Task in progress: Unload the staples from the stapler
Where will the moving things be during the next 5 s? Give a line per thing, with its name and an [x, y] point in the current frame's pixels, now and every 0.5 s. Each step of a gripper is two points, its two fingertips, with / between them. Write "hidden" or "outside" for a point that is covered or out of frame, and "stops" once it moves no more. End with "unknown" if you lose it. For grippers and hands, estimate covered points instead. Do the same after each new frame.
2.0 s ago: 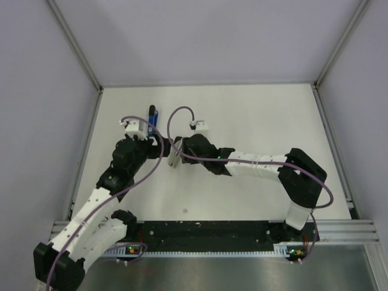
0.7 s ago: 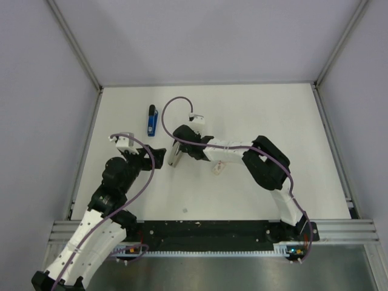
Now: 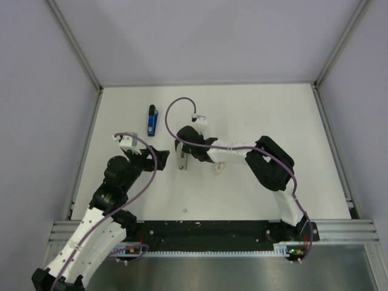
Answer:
beige and black stapler: [181, 155] [193, 152] [205, 149] [199, 153] [195, 158] [196, 161] [197, 164] [197, 175] [200, 199] [203, 204] [203, 206]
robot's left gripper: [151, 150]/[168, 151] [159, 152]/[174, 153] [173, 152]/[182, 153] [183, 150]/[187, 149] [185, 149]/[187, 149] [188, 147]/[189, 147] [192, 152]/[194, 154] [197, 162]/[198, 166] [206, 186]/[206, 191] [209, 194]/[208, 199] [211, 195]/[209, 200]
robot's right gripper: [187, 145]/[187, 145] [202, 147]/[202, 147] [208, 135]/[209, 135] [201, 141]/[201, 141] [193, 145]/[193, 145] [192, 146]/[193, 146] [199, 153]/[200, 152] [220, 165]/[230, 154] [214, 190]/[219, 174] [214, 198]/[216, 184] [212, 200]/[213, 189]

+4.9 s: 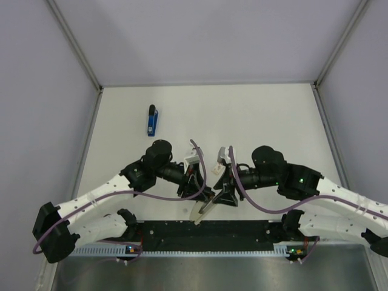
beige and black stapler: [203, 206] [201, 207] [199, 209] [194, 200] [193, 172] [196, 175] [199, 178] [198, 192] [198, 196] stops
robot's left gripper: [210, 195]/[209, 200] [211, 197]/[209, 203] [209, 196]/[209, 201] [206, 183]/[207, 189] [200, 154]/[203, 159] [201, 147]/[205, 151] [206, 162]/[209, 168] [210, 182]/[210, 188] [212, 185]/[211, 192] stops
robot's right gripper: [212, 200]/[213, 188] [211, 198]/[211, 195] [210, 198]/[210, 197] [211, 200]/[211, 199] [208, 203]/[208, 203] [205, 199]/[206, 198] [219, 189]/[222, 179] [220, 188]/[223, 174] [212, 195]/[214, 180] [210, 192]/[210, 188] [207, 193]/[208, 189]

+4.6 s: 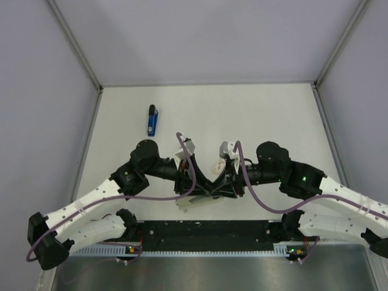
beige and black stapler: [198, 198] [195, 198] [195, 194] [191, 187] [187, 182] [189, 169] [184, 163] [180, 169] [181, 177] [183, 181] [184, 182]
robot's left gripper: [212, 187]/[211, 193] [210, 185]/[210, 191] [209, 179]/[209, 185] [206, 159]/[207, 165] [202, 146]/[204, 152] [201, 124]/[205, 128] [189, 117]/[194, 118] [183, 125]/[190, 126] [184, 136]/[191, 137] [186, 143]/[193, 144] [189, 146]/[195, 147]
robot's right gripper: [210, 192]/[210, 188] [207, 193]/[207, 189] [205, 189]/[205, 185] [210, 204]/[210, 200] [205, 206]/[205, 203] [191, 204]/[191, 202] [181, 197]/[182, 195] [179, 203]/[180, 201] [180, 208]/[181, 207] [180, 211]/[181, 209] [183, 210]/[184, 208]

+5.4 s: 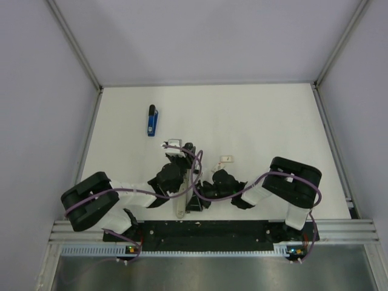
beige and black stapler: [184, 182] [180, 176] [175, 168] [171, 160] [173, 156] [177, 154] [179, 158] [185, 159] [185, 138] [173, 123] [166, 118]
robot's left gripper: [188, 147]/[195, 147] [185, 150]/[192, 151] [175, 145]/[182, 146] [170, 134]/[178, 136] [174, 125]/[182, 127] [176, 131]/[183, 134] [179, 143]/[185, 146] [186, 144]/[193, 147] [188, 125]/[194, 126] [172, 108]/[178, 108] [166, 112]/[172, 112]
robot's right gripper: [184, 207]/[187, 204] [179, 192]/[182, 188] [173, 184]/[176, 180] [186, 171]/[190, 166] [183, 183]/[184, 182] [180, 173]/[180, 173] [182, 157]/[183, 157] [193, 154]/[193, 154] [211, 157]/[211, 157] [218, 166]/[218, 166] [220, 171]/[221, 171]

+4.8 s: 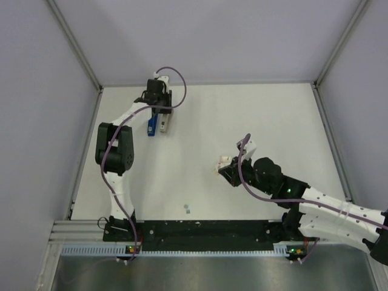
robot's left gripper: [166, 109]/[171, 109] [167, 114]/[173, 114] [165, 110]/[176, 110] [163, 103]/[180, 103] [174, 130]/[191, 132] [159, 146]/[177, 153] [160, 156]/[177, 165] [160, 158]/[176, 169] stops
robot's right gripper: [219, 170]/[220, 169] [219, 174]/[221, 172] [218, 177]/[223, 174] [208, 186]/[215, 180] [195, 201]/[201, 191] [191, 208]/[193, 196] [195, 219]/[194, 206] [192, 217]/[191, 207] [191, 217]/[190, 209] [188, 216]/[187, 209] [187, 213]/[187, 211]

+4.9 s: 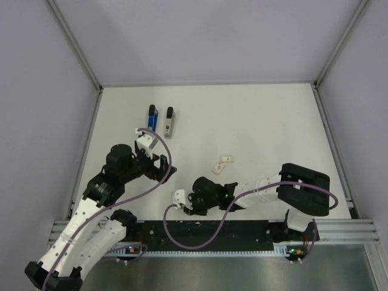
robot's right gripper: [187, 213]/[187, 211] [188, 201]/[188, 199] [215, 156]/[216, 155] [225, 153]/[226, 152] [225, 154]/[227, 154] [225, 155]/[227, 155] [225, 155]/[226, 155] [224, 155]/[227, 155] [222, 156]/[227, 155] [205, 167]/[210, 163] [194, 193]/[197, 188]

